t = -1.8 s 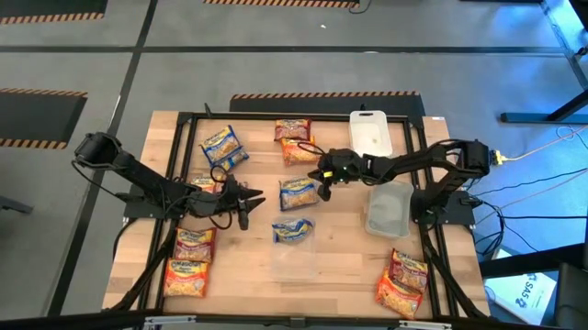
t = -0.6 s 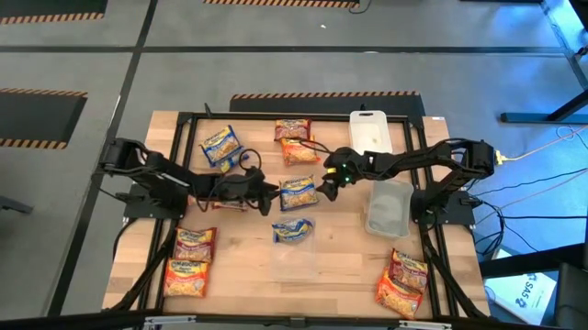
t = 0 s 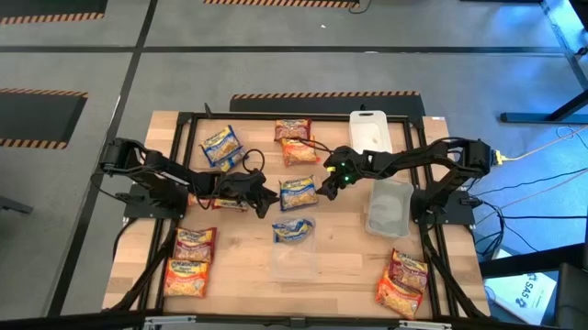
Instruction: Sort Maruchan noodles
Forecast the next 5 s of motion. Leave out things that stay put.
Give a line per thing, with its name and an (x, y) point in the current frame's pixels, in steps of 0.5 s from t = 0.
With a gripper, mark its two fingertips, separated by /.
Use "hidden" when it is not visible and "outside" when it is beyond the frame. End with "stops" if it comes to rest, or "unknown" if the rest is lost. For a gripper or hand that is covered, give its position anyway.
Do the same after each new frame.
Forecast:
blue Maruchan noodle packet: (299, 193) (299, 193) (298, 194) (297, 195) (296, 195) (294, 194) (293, 185) (296, 182) (299, 204) (295, 231) (291, 238)
robot's left gripper: (278, 195)/(280, 199) (272, 193)/(275, 197) (275, 194)/(278, 197) (277, 192)/(280, 196) (277, 192)/(280, 195) (277, 191)/(280, 195) (272, 186)/(275, 190) (272, 186)/(274, 192) (271, 201)/(272, 207) (267, 208)/(269, 214) (267, 207)/(269, 213)
robot's right gripper: (315, 193)/(322, 185) (313, 194)/(320, 188) (305, 193)/(312, 187) (302, 196)/(307, 191) (300, 194)/(306, 189) (299, 189)/(301, 187) (300, 180)/(302, 177) (306, 171)/(307, 167) (311, 203)/(312, 198) (309, 235)/(310, 229) (303, 239)/(305, 234)

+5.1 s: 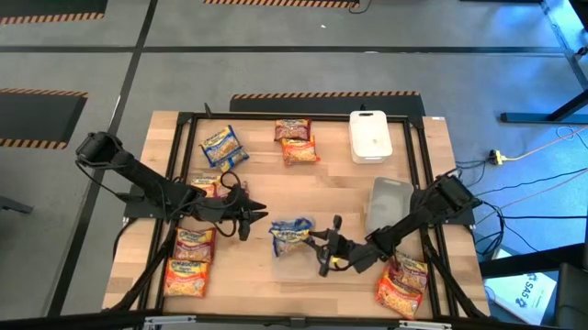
blue Maruchan noodle packet: (290, 238) (291, 237) (291, 236) (291, 235) (291, 234) (291, 234) (291, 233) (291, 232) (290, 229) (289, 224) (288, 224)
blue Maruchan noodle packet: (292, 229) (291, 222) (291, 220) (291, 218) (290, 216) (290, 216) (290, 216) (290, 215) (289, 212) (289, 206) (288, 206)
clear plastic container: (294, 248) (293, 241) (293, 239) (292, 237) (292, 235) (292, 235) (292, 234) (292, 233) (292, 231) (291, 225) (290, 225)
robot's left gripper: (267, 207)/(269, 213) (267, 207)/(269, 213) (267, 207)/(269, 213) (267, 208)/(269, 214) (268, 202)/(270, 208) (267, 172)/(270, 177) (277, 183)/(280, 188) (281, 190)/(283, 195) stops
robot's right gripper: (303, 239)/(305, 234) (303, 238)/(305, 233) (302, 234)/(305, 227) (302, 237)/(308, 223) (305, 251)/(305, 237) (299, 242)/(298, 236) (292, 250)/(292, 250) (294, 249)/(294, 249) (292, 245)/(292, 245) (288, 227)/(288, 227) (291, 231)/(291, 231)

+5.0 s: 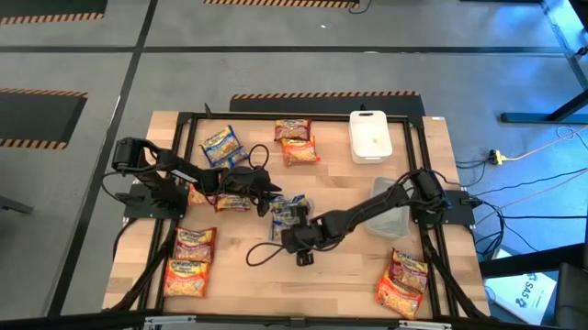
blue Maruchan noodle packet: (220, 146) (220, 146) (220, 146) (220, 146) (220, 146) (220, 146) (220, 146) (220, 145) (220, 145) (223, 146) (239, 161)
blue Maruchan noodle packet: (229, 155) (229, 155) (229, 155) (229, 155) (229, 155) (229, 155) (229, 154) (229, 153) (230, 152) (231, 153) (238, 163)
robot's left gripper: (282, 193)/(284, 199) (283, 198)/(284, 203) (282, 193)/(284, 199) (282, 191)/(283, 196) (278, 175)/(279, 181) (261, 147)/(267, 157) (230, 135)/(238, 143) (227, 140)/(236, 147) (228, 143)/(234, 149) (232, 146)/(233, 146) (251, 162)/(251, 162)
robot's right gripper: (291, 231)/(291, 231) (289, 222)/(289, 222) (288, 231)/(288, 230) (296, 246)/(294, 234) (318, 236)/(318, 224) (326, 210)/(329, 199) (322, 205)/(325, 194) (319, 206)/(322, 195) stops

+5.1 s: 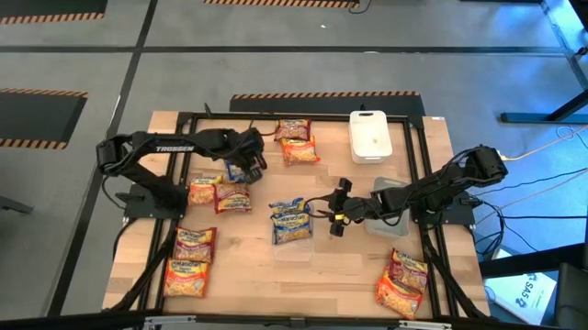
blue Maruchan noodle packet: (243, 164) (262, 174) (263, 175) (263, 175) (263, 176) (264, 181) (266, 190) (267, 190) (266, 184) (266, 174) (271, 181)
robot's left gripper: (255, 162)/(255, 162) (260, 156)/(262, 160) (259, 144)/(263, 150) (261, 154)/(264, 161) (262, 156)/(266, 163) (263, 163)/(266, 169) (265, 177)/(267, 182) (266, 180)/(266, 181) (267, 169)/(267, 169) (268, 165)/(268, 165) (270, 171)/(270, 171)
robot's right gripper: (317, 210)/(320, 198) (317, 211)/(319, 200) (316, 211)/(319, 200) (316, 210)/(318, 199) (315, 211)/(318, 200) (314, 213)/(316, 201) (314, 212)/(316, 201) (314, 210)/(316, 199) (313, 210)/(316, 199) (311, 206)/(314, 194) (313, 178)/(319, 167)

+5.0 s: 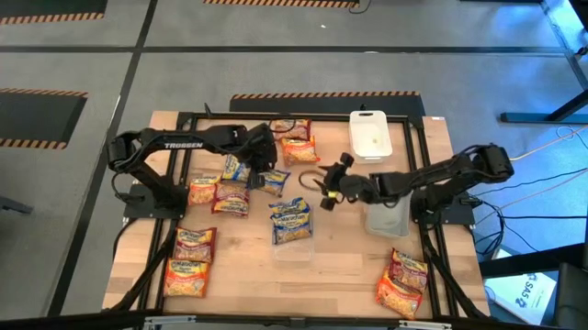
blue Maruchan noodle packet: (271, 181) (273, 182) (274, 181) (275, 180) (278, 162) (292, 207) (292, 227) (294, 236) stops
robot's left gripper: (270, 171)/(270, 171) (273, 172)/(273, 172) (275, 171)/(275, 171) (275, 170)/(275, 172) (266, 156)/(267, 163) (265, 181)/(266, 188) (267, 196)/(267, 202) (266, 196)/(267, 203) (266, 192)/(267, 199) (266, 191)/(267, 198) (262, 163)/(266, 171)
robot's right gripper: (313, 178)/(319, 167) (290, 176)/(295, 161) (272, 184)/(275, 170) (274, 179)/(275, 174) (286, 169)/(287, 163) (301, 210)/(301, 203) (296, 241)/(296, 235) (301, 240)/(300, 234) (300, 242)/(299, 234) (300, 239)/(299, 221) (323, 227)/(319, 207)

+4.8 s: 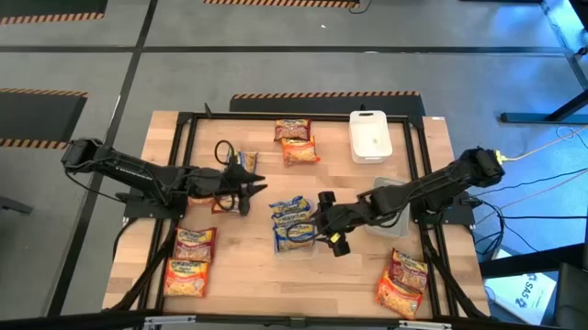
blue Maruchan noodle packet: (240, 167) (240, 167) (240, 167) (240, 167) (240, 167) (240, 167) (241, 168) (244, 171) (250, 174) (254, 175) (255, 174)
robot's left gripper: (266, 178)/(268, 185) (252, 143)/(259, 151) (232, 148)/(239, 152) (231, 157)/(238, 160) (223, 146)/(231, 150) (227, 147)/(235, 150) (231, 156)/(241, 159) (230, 162)/(240, 165) (243, 164)/(249, 167) (249, 169)/(251, 171) (251, 167)/(251, 168)
robot's right gripper: (316, 239)/(311, 219) (329, 222)/(327, 203) (332, 227)/(332, 210) stops

